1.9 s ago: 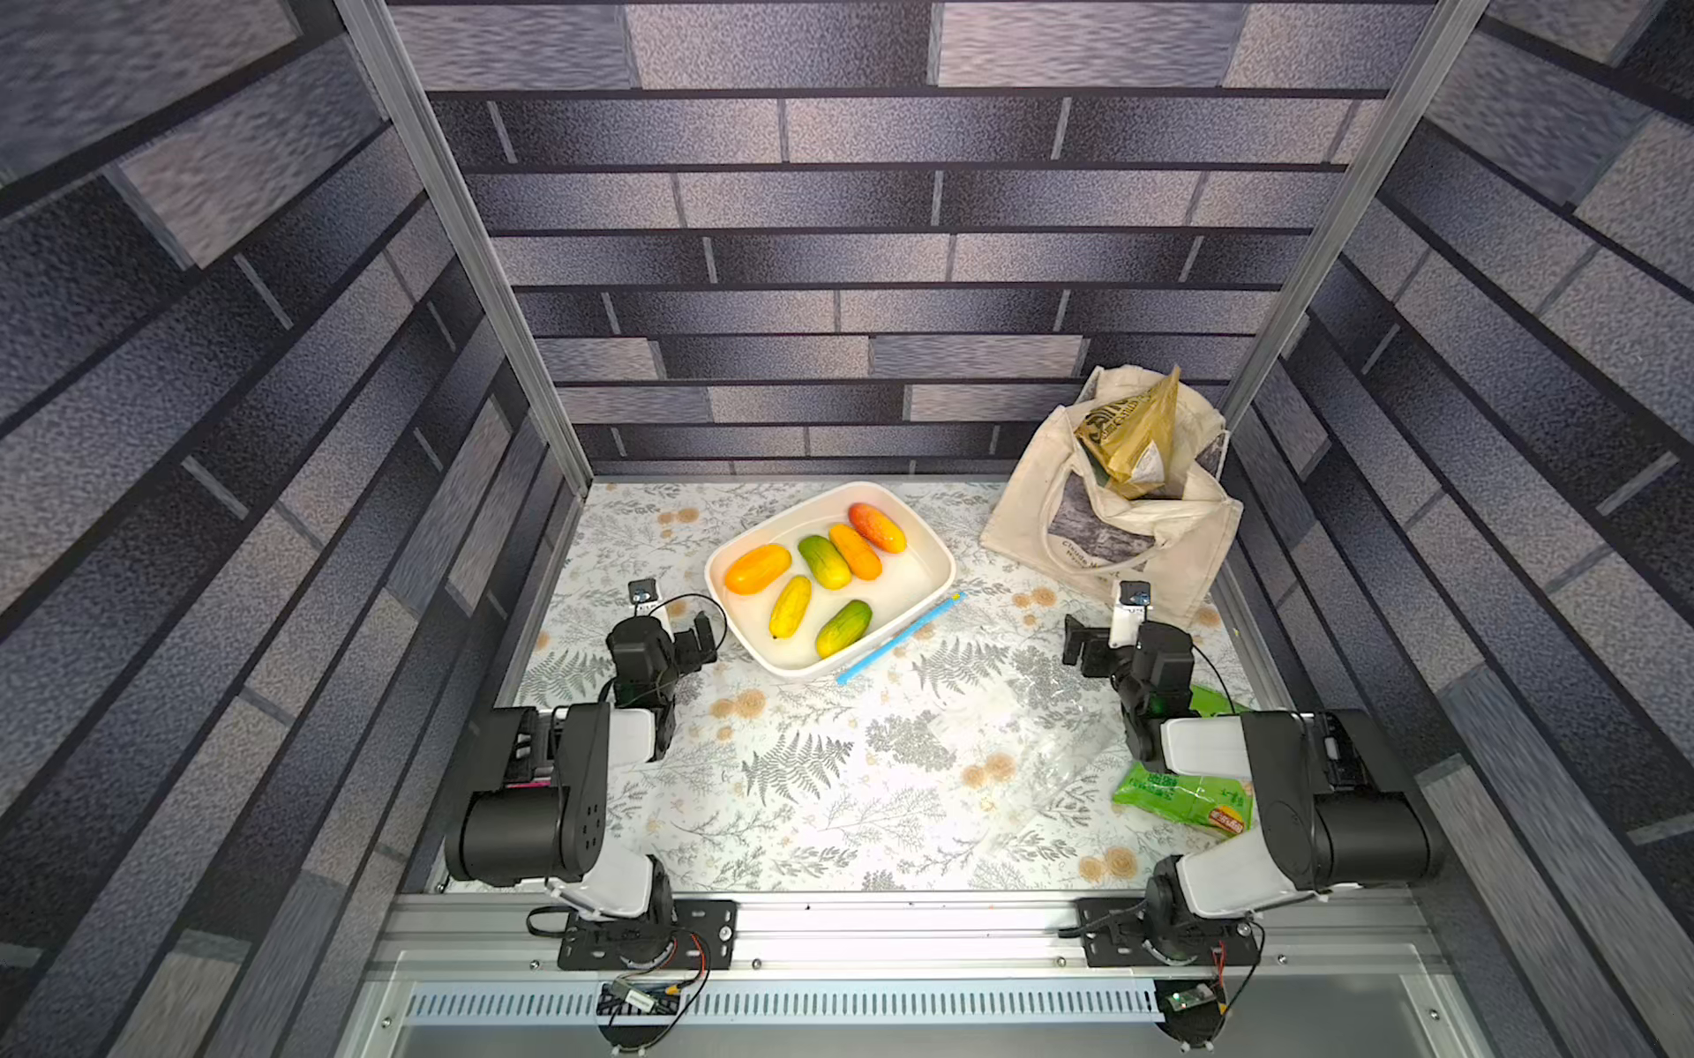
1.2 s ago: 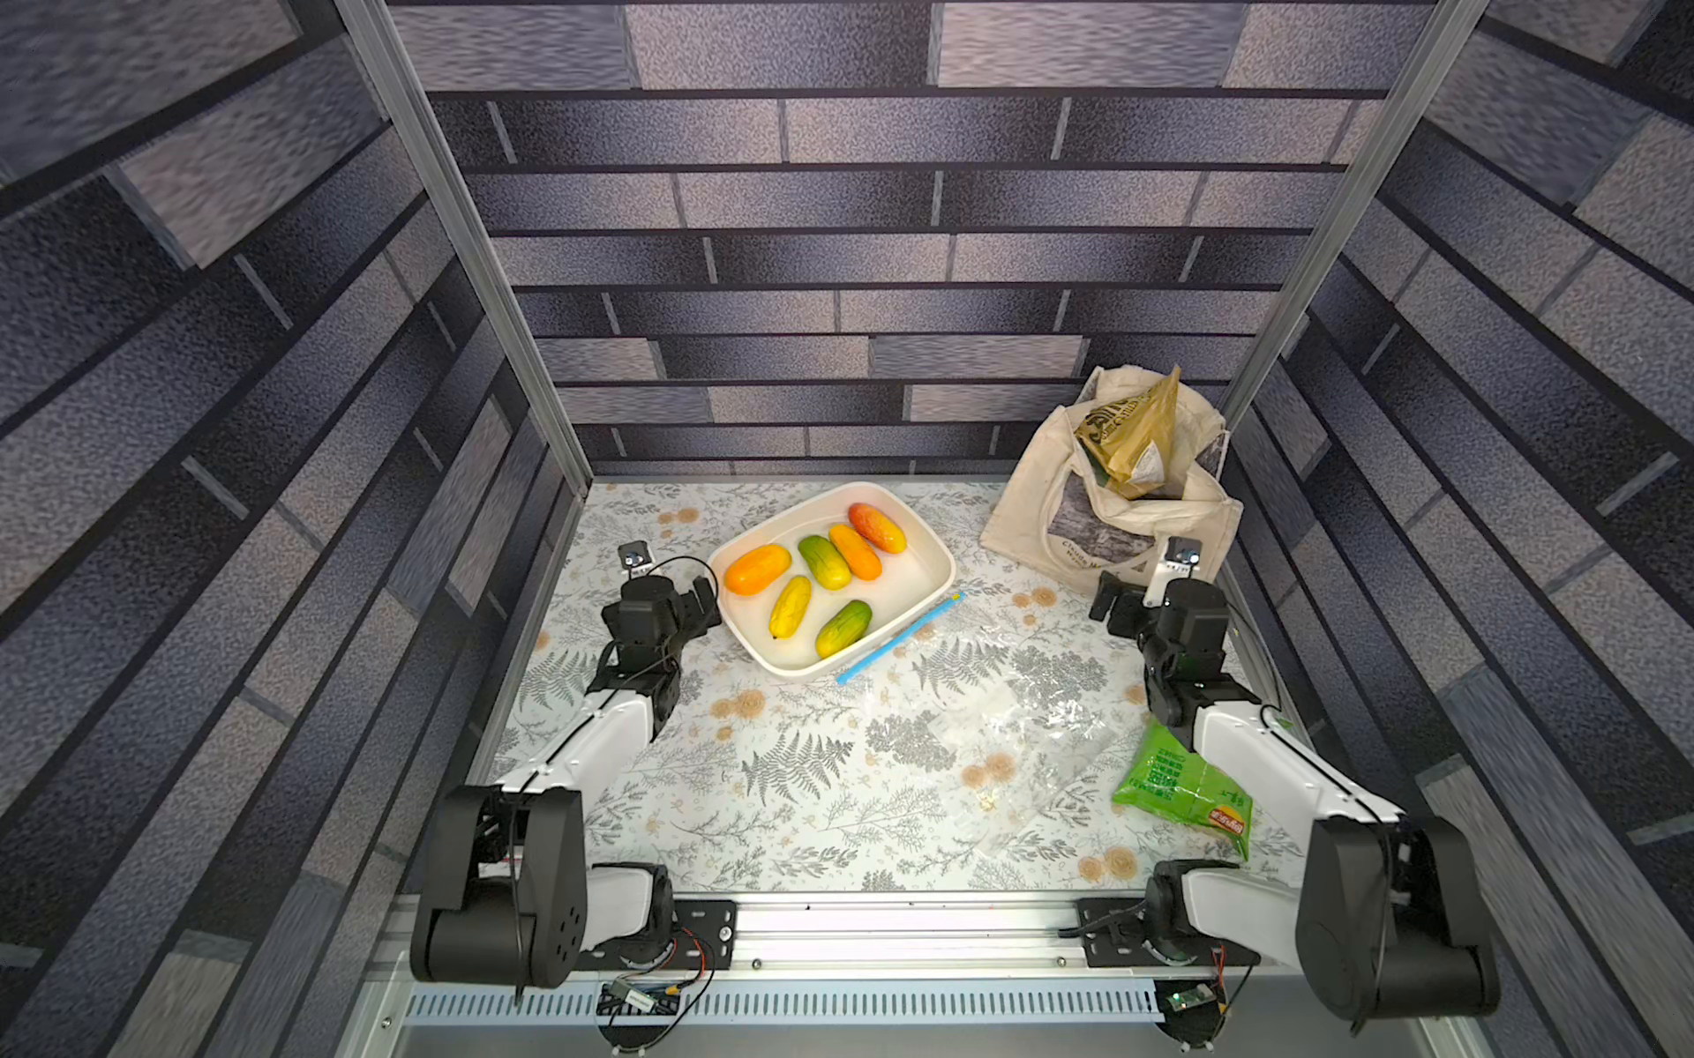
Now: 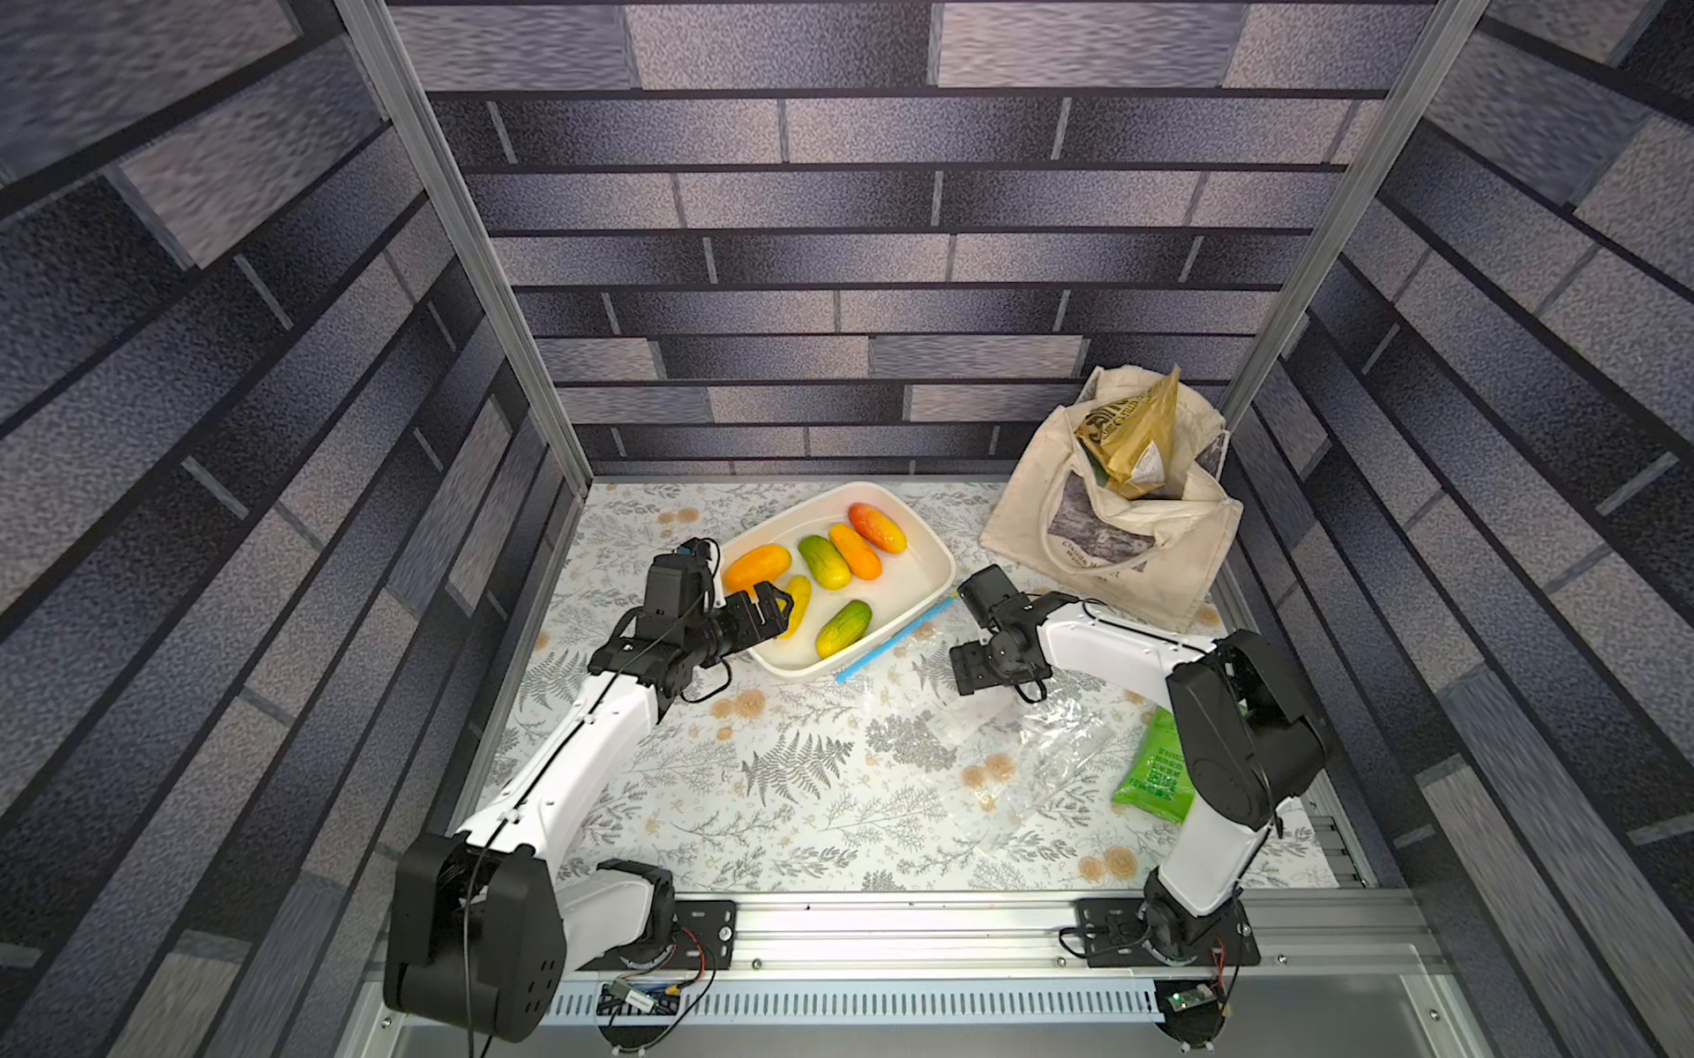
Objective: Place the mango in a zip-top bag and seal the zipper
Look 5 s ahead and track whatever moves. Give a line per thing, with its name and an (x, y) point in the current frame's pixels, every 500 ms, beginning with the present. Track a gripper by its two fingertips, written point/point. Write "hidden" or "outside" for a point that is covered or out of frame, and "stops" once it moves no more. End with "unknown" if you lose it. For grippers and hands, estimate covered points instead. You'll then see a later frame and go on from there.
clear zip-top bag with blue zipper: (958, 709) (958, 709) (958, 709) (954, 709) (953, 704) (948, 694) (953, 688) (953, 643) (924, 619) (900, 598) (895, 611)
robot's left gripper: (740, 625)/(792, 602) (804, 692)/(856, 669) (809, 694)/(861, 670) (826, 688)/(881, 669) (830, 674)/(884, 656) (845, 662)/(894, 644) (827, 617)/(872, 598) (879, 619)/(931, 622) (846, 606)/(899, 606) (834, 598)/(853, 598) (802, 585)/(833, 582)
robot's right gripper: (965, 678)/(1019, 667) (978, 666)/(1036, 664) (987, 660)/(1004, 659) (1001, 685)/(1059, 686) (1031, 753)/(1086, 781) (1027, 726)/(1042, 737) (1030, 664)/(1031, 665) (966, 563)/(967, 563) (901, 532)/(901, 532) (872, 520)/(872, 521) (866, 519)/(877, 525)

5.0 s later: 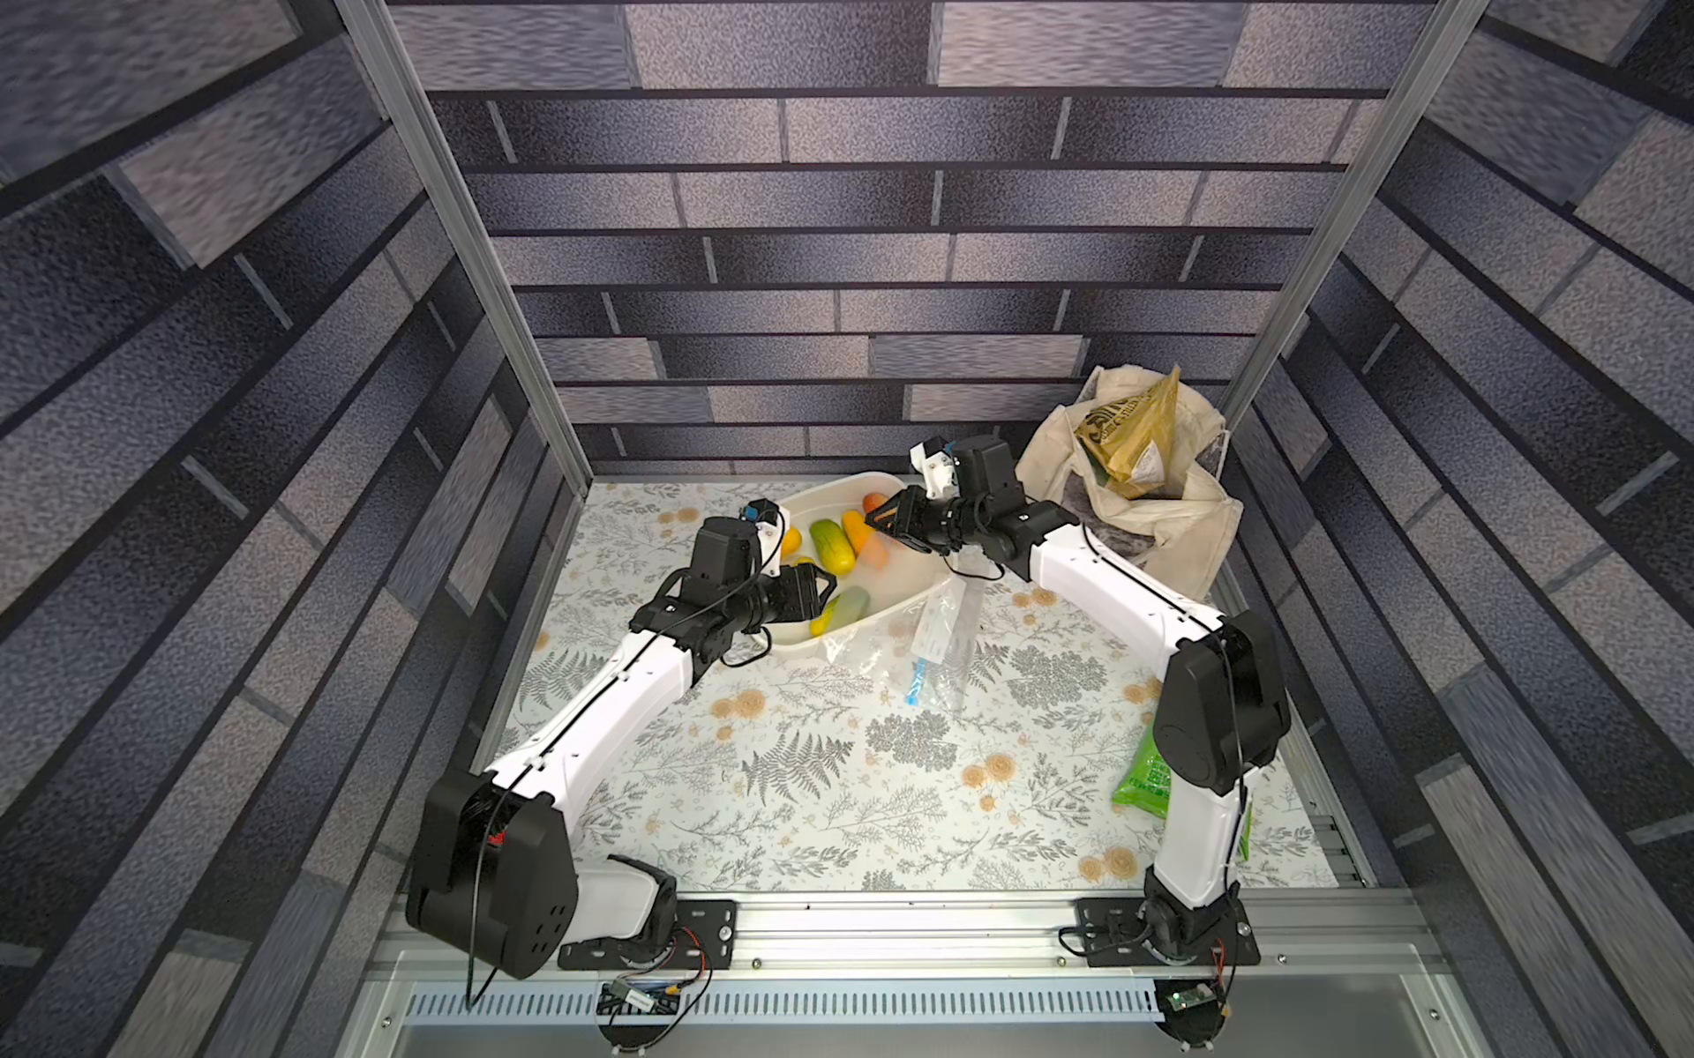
clear zip-top bag with blue zipper: (895, 611) (895, 614) (895, 614) (897, 616) (900, 619) (902, 618) (884, 570) (849, 589) (829, 604) (823, 613) (834, 627)
robot's left gripper: (802, 585)/(833, 582) (838, 592)/(838, 592) (823, 591)/(864, 579) (864, 591)/(876, 588) (862, 594)/(897, 583) (890, 590)/(890, 589) (848, 517)/(848, 516) (756, 553)/(757, 553) (764, 570)/(765, 570) (748, 580)/(783, 569) (677, 543)/(732, 511)
robot's right gripper: (866, 519)/(877, 525) (961, 591)/(989, 600) (965, 617)/(1001, 629) (963, 620)/(995, 634) (962, 628)/(992, 643) (957, 622)/(986, 638) (963, 591)/(998, 603) (924, 595)/(951, 611) (906, 588)/(924, 603) (907, 610)/(908, 611) (935, 608)/(936, 607)

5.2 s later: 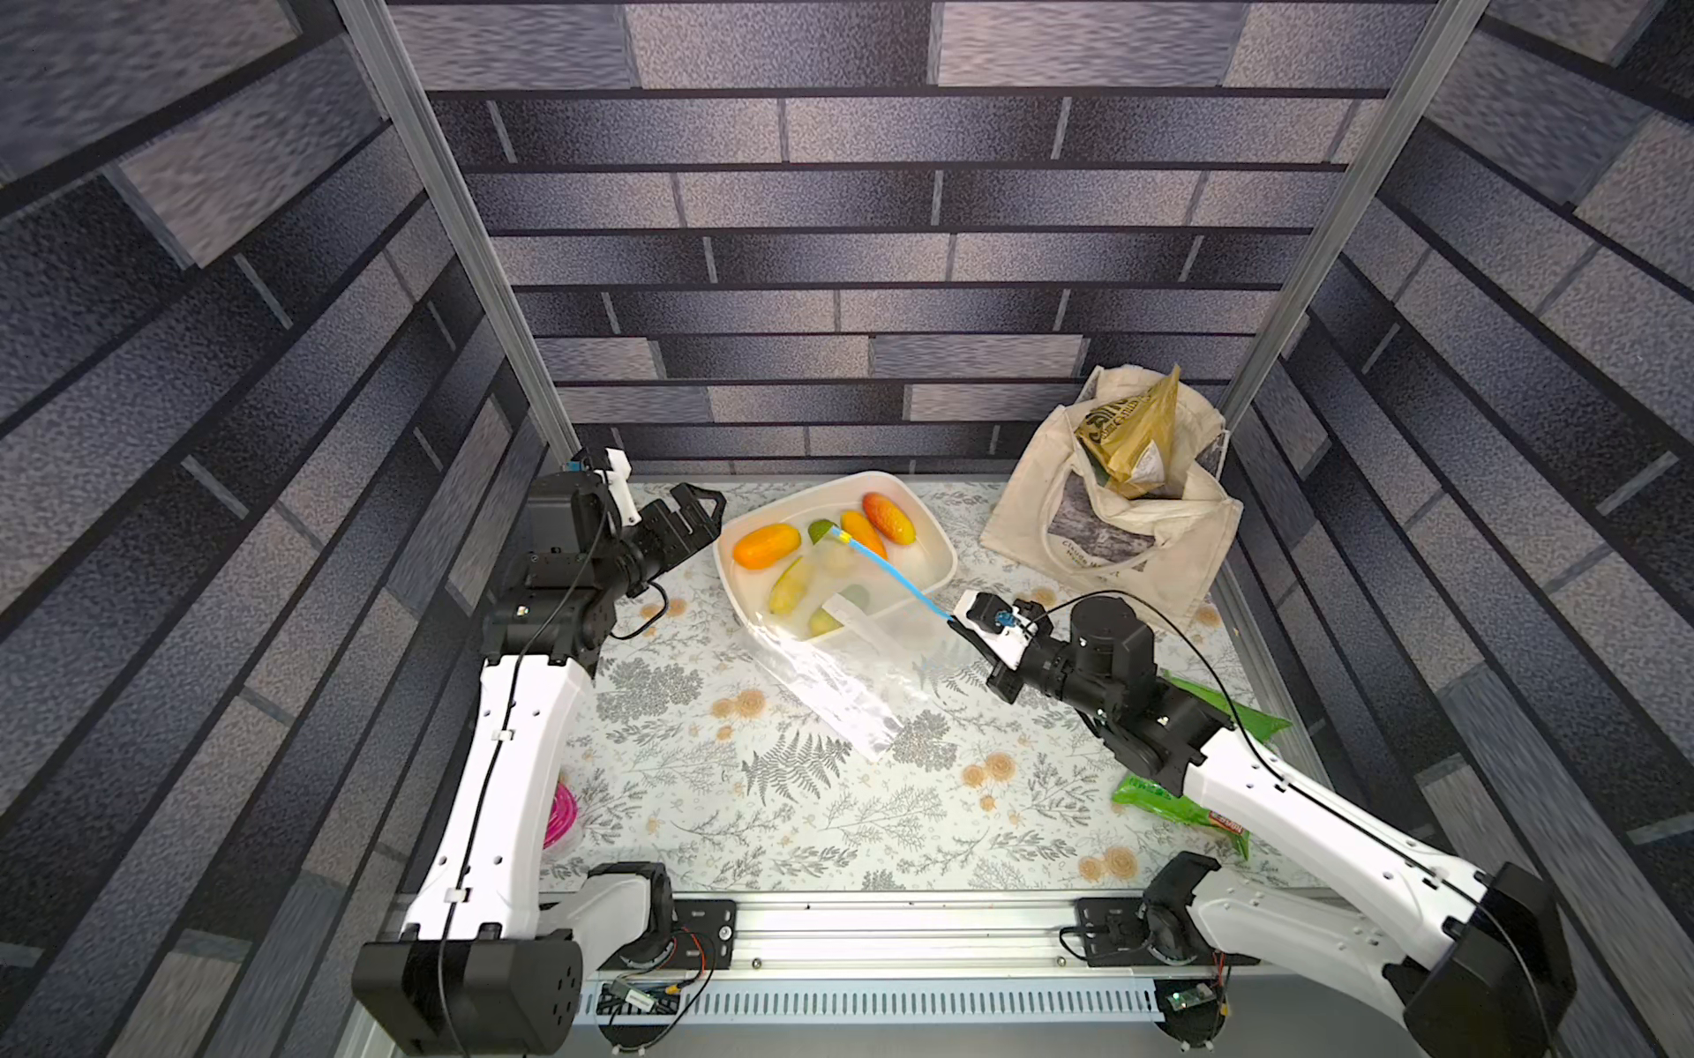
clear zip-top bag with blue zipper: (844, 635) (843, 679) (833, 685) (830, 693) (823, 691) (815, 686) (815, 688) (829, 690) (847, 696) stops
robot's left gripper: (673, 536)/(725, 500) (764, 605)/(793, 560) (740, 644)/(758, 595) (781, 655)/(798, 616) (781, 672)/(798, 632) (753, 684)/(771, 630) (783, 655)/(794, 631) (789, 632)/(789, 631) (798, 621)/(799, 621) stops
robot's right gripper: (947, 625)/(948, 623) (918, 677)/(918, 675) (915, 672)/(916, 671) (910, 685)/(910, 683) (898, 686)/(899, 684) (899, 674)/(900, 672) (892, 675)/(892, 674) (883, 708)/(895, 671) (833, 669)/(857, 632) (833, 668)/(852, 645) (825, 666)/(844, 641)

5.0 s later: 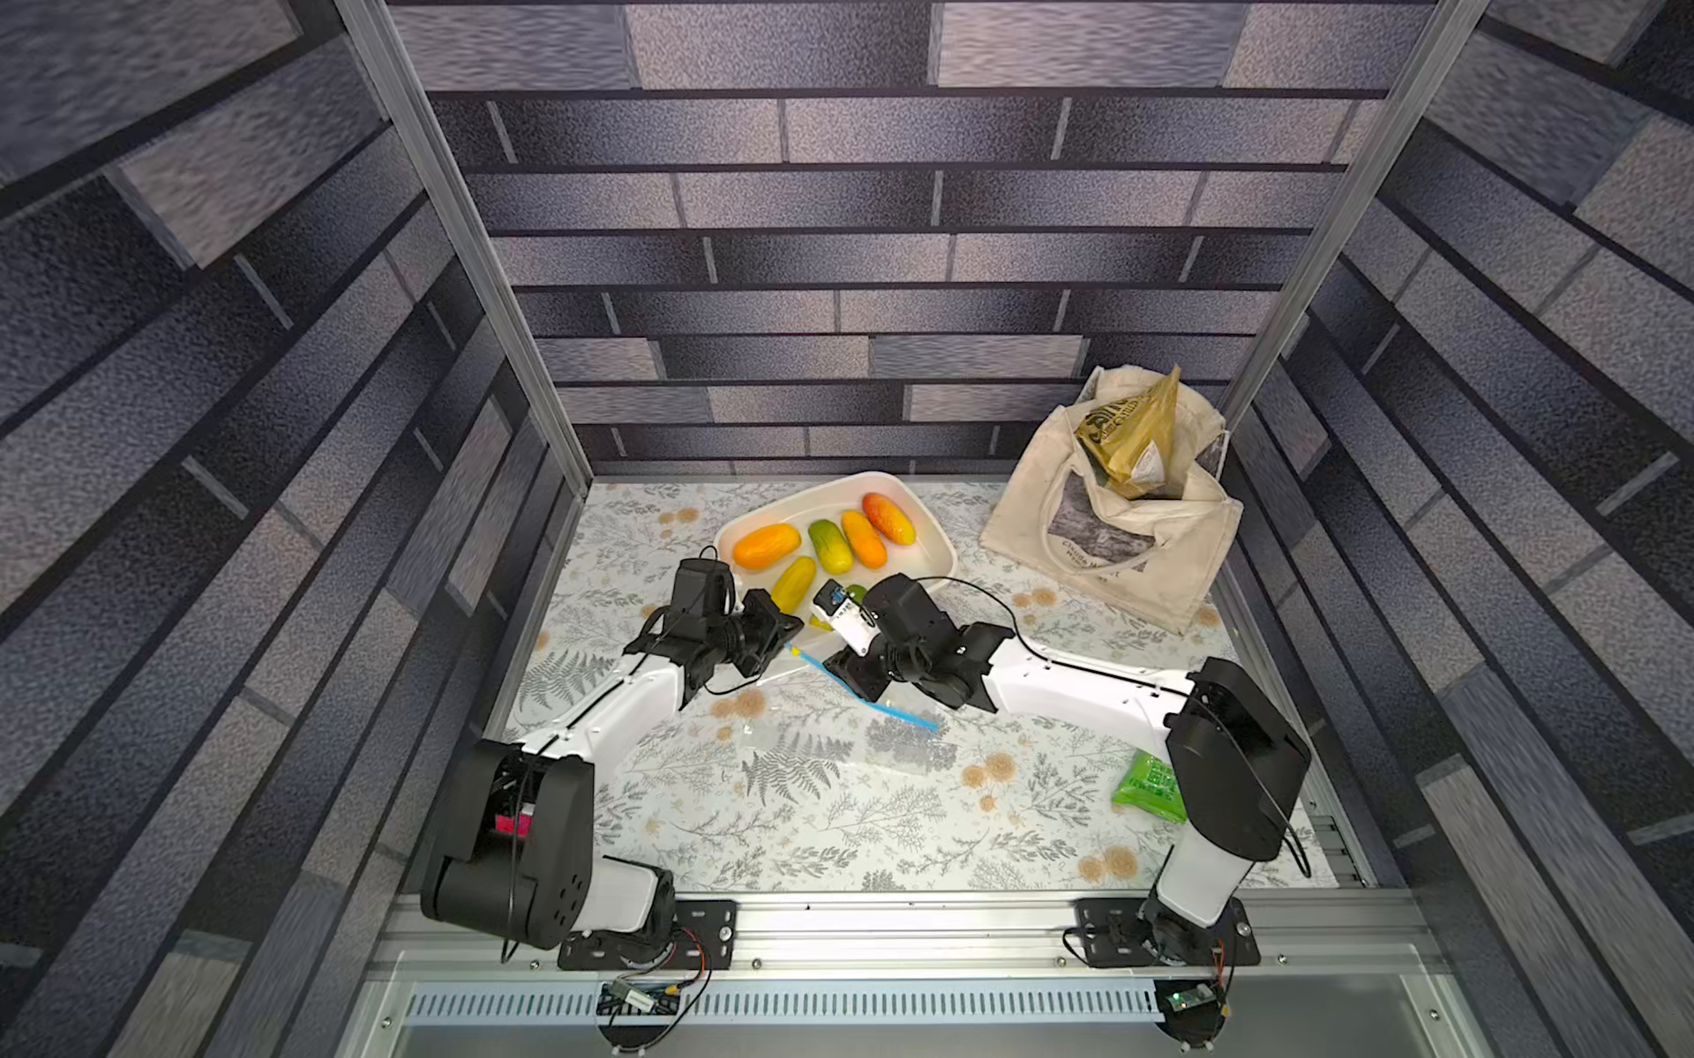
clear zip-top bag with blue zipper: (847, 696) (847, 696) (847, 696) (846, 695) (833, 682) (797, 634) (779, 575) (770, 581) stops
robot's left gripper: (800, 624)/(800, 623) (800, 624)/(800, 624) (800, 623)/(801, 622) (800, 621)/(801, 621) (799, 622)/(802, 616) (712, 586)/(744, 542) (708, 574)/(750, 536) (762, 590)/(789, 564) (761, 591)/(792, 567) (756, 576)/(775, 556) (745, 577)/(770, 547)
robot's right gripper: (824, 666)/(844, 641) (821, 666)/(839, 640) (820, 667)/(838, 639) (824, 673)/(842, 645) (842, 648)/(843, 647) (808, 544)/(809, 543) (781, 516)/(782, 517) (775, 533)/(775, 534) stops

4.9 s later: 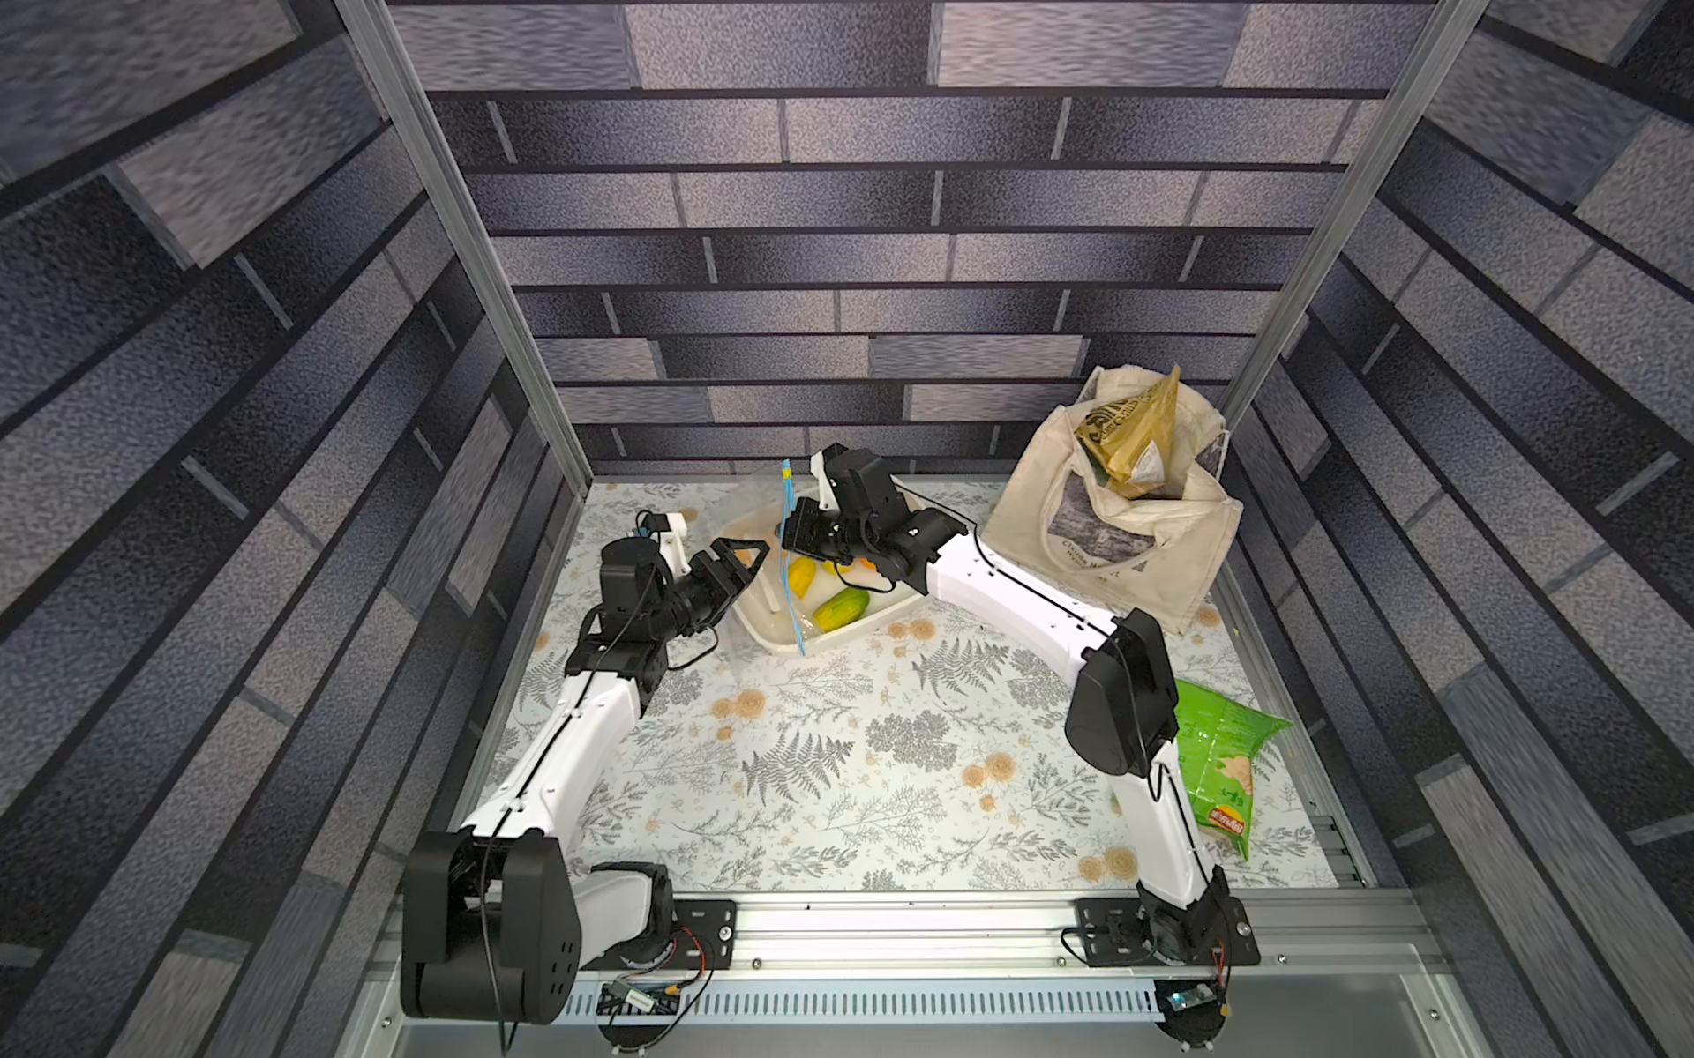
clear zip-top bag with blue zipper: (762, 571) (762, 571) (757, 572) (738, 579) (699, 582) (674, 584) (664, 592) (673, 593) (684, 592) (723, 576) (694, 574)
robot's left gripper: (744, 577)/(768, 547) (763, 580)/(789, 561) (755, 578)/(775, 565) (718, 565)/(719, 565) (639, 548)/(640, 547) (651, 571)/(651, 570) (676, 578)/(676, 578) (689, 556)/(690, 556) (713, 562)/(714, 562) (781, 534)/(782, 534) (730, 534)/(731, 534)
robot's right gripper: (777, 529)/(778, 530) (775, 527)/(775, 528) (772, 529)/(773, 530) (774, 534)/(775, 534) (748, 527)/(748, 527) (734, 554)/(762, 555) (786, 535)/(821, 535) (804, 605)/(838, 576) (829, 584)/(860, 549) (867, 614)/(908, 584) (903, 564)/(950, 549)

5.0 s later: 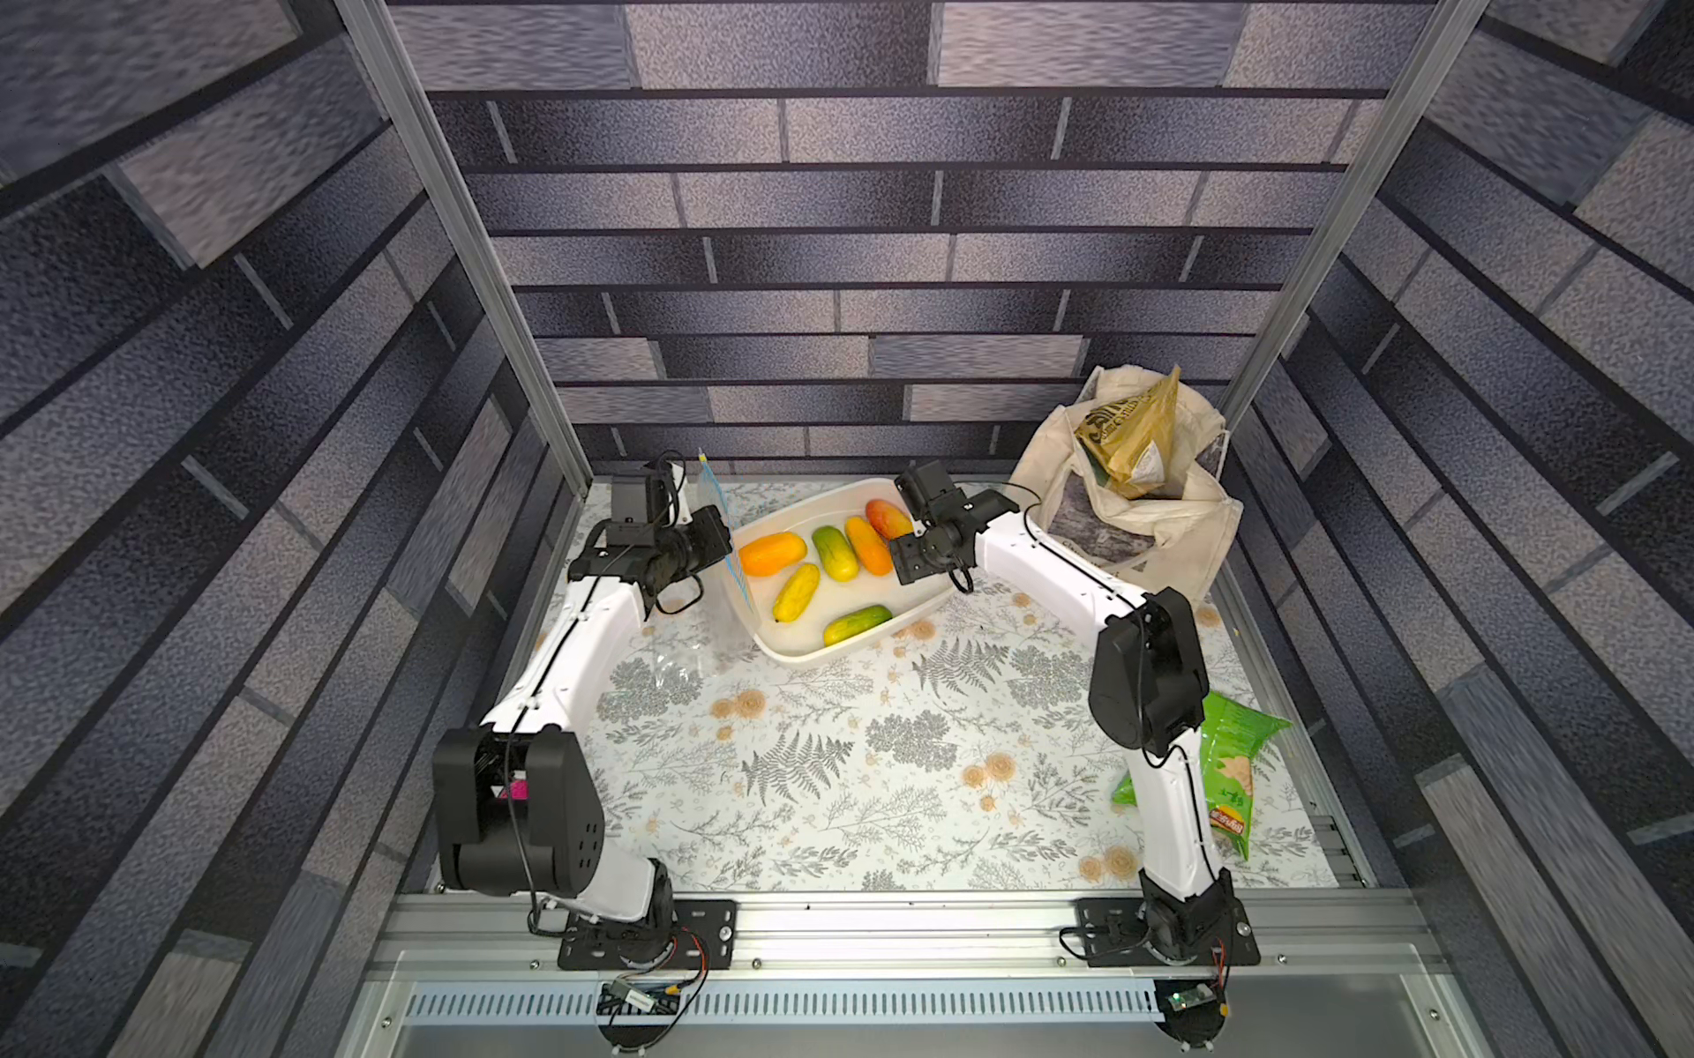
clear zip-top bag with blue zipper: (694, 574) (685, 579) (682, 582) (688, 582) (713, 592) (752, 610) (768, 614) (776, 616) stops
white tray: (842, 569) (840, 565) (855, 580) (895, 621) (917, 634) stops
slim orange mango: (868, 545) (868, 542) (878, 556) (904, 598) (925, 610) (926, 613) (929, 614) (927, 565) (865, 519) (848, 505) (839, 516)
plump orange mango: (770, 553) (772, 551) (785, 562) (816, 593) (833, 600) stops
yellow mango: (794, 592) (792, 588) (800, 598) (822, 633) (836, 640) stops
short green-yellow mango: (834, 553) (834, 549) (844, 563) (869, 601) (888, 610) stops
red-orange mango: (892, 524) (895, 522) (910, 541) (940, 592) (977, 603) (977, 608) (982, 608) (980, 608) hidden hidden (979, 608)
long green-yellow mango: (855, 624) (847, 621) (844, 630) (849, 657) (877, 678) (891, 695) stops
robot's left gripper: (730, 534)/(731, 534) (709, 550)/(710, 549) (706, 550)/(707, 550) (716, 548)/(717, 547) (748, 565)/(749, 565) (797, 581)/(798, 581) (812, 590)/(813, 589) (818, 591)/(819, 591) (836, 572)/(836, 572) stops
robot's right gripper: (903, 565)/(950, 549) (925, 556)/(961, 549) (971, 591)/(977, 590) (1011, 652)/(1017, 653) (1017, 622)/(1061, 621) (907, 589)/(946, 588) (906, 604)/(941, 602) (915, 577)/(937, 579) (846, 485)/(861, 490) (844, 466)/(857, 470) (829, 490)/(842, 494)

